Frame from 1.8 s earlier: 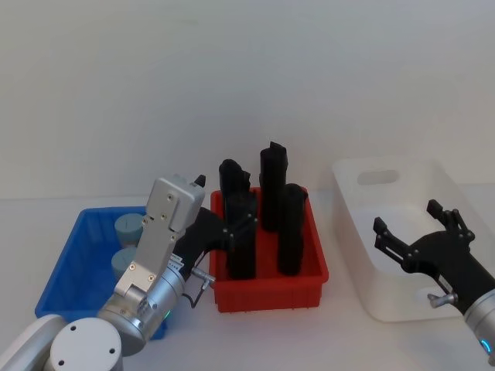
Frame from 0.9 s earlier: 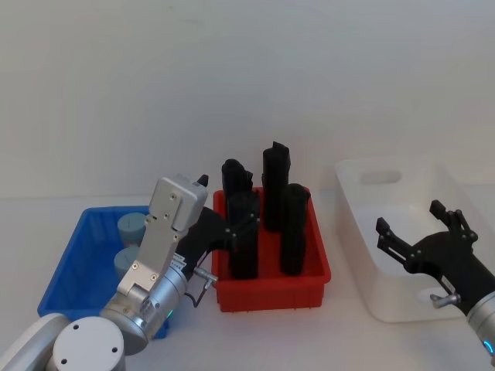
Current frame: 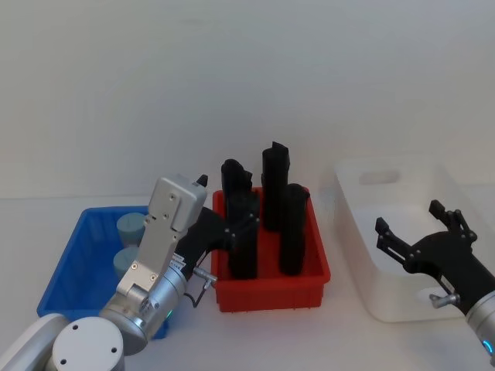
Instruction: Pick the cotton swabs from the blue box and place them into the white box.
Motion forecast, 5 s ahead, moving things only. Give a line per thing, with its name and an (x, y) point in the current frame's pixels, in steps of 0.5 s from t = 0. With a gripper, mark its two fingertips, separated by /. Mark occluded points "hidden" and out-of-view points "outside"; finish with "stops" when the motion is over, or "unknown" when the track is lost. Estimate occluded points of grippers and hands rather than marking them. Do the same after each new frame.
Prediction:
robot's right gripper: (379, 223)/(430, 207) (364, 226)/(414, 207) (329, 238)/(371, 215) (306, 243)/(344, 217) (301, 231)/(340, 206) (293, 222)/(331, 198) (282, 224)/(319, 202) (271, 225)/(308, 204) (261, 219)/(297, 199) (265, 212)/(286, 201) (269, 207)/(284, 199)

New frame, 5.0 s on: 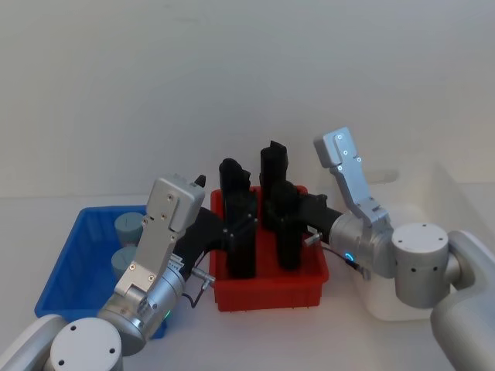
black roll of garbage bags: (287, 225) (301, 181) (345, 132) (398, 117) (414, 192) (405, 248) (394, 262) stops
robot's left gripper: (203, 183)/(252, 207) (203, 183)/(252, 207) (203, 183)/(252, 207) (203, 183)/(252, 207) (203, 183)/(252, 207) (195, 183)/(245, 208) (141, 206)/(192, 227) (114, 236)/(164, 252) (107, 245)/(155, 260) (112, 246)/(157, 261) (108, 252)/(152, 266)
robot's right gripper: (269, 207)/(284, 199) (283, 165)/(297, 158) (330, 103)/(347, 97) (396, 86)/(415, 81) (404, 112)/(436, 106) (398, 123)/(448, 116) (399, 126)/(449, 119) stops

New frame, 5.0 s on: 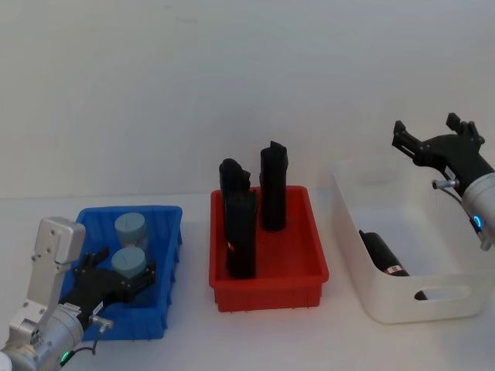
cotton swab jar with blue lid: (132, 277) (132, 277) (132, 277) (132, 276) (131, 274) (130, 273) (132, 245) (137, 195) (169, 122) (221, 59) (264, 47)
robot's left gripper: (108, 252)/(152, 266) (108, 254)/(152, 267) (108, 254)/(151, 267) (107, 257)/(149, 271) (113, 260)/(142, 269) (114, 260)/(142, 269) (114, 232)/(143, 244) (118, 173)/(150, 187) (145, 97)/(180, 117) (209, 34)/(243, 59) (245, 28)/(279, 54)
robot's right gripper: (399, 127)/(449, 120) (399, 127)/(449, 120) (399, 127)/(449, 120) (399, 127)/(449, 120) (399, 127)/(449, 120) (399, 127)/(449, 120) (399, 127)/(449, 120) (391, 122)/(441, 112) (358, 123)/(405, 105) (335, 127)/(381, 105) (300, 132)/(345, 105)

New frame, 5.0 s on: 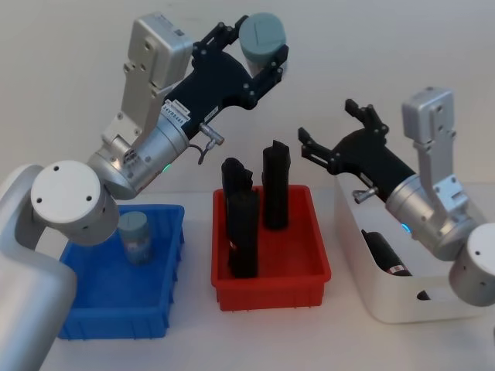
cotton swab jar with blue lid: (264, 47) (271, 56) (277, 65) (279, 70) (282, 73) (286, 75) (298, 82) (345, 103) (392, 131) (400, 151) (404, 161)
robot's left gripper: (245, 28)/(279, 54) (257, 36)/(289, 62) (261, 46)/(292, 72) (263, 51)/(295, 76) (264, 52)/(295, 77) (261, 50)/(299, 81) (256, 48)/(302, 85) stops
robot's right gripper: (300, 132)/(345, 105) (273, 121)/(318, 92) (265, 102)/(313, 73) (255, 93)/(304, 64) (259, 85)/(291, 65) (258, 84)/(290, 64) (276, 94)/(309, 76) (326, 113)/(359, 100) (374, 138)/(407, 130) (390, 164)/(421, 158) (389, 172)/(420, 167)

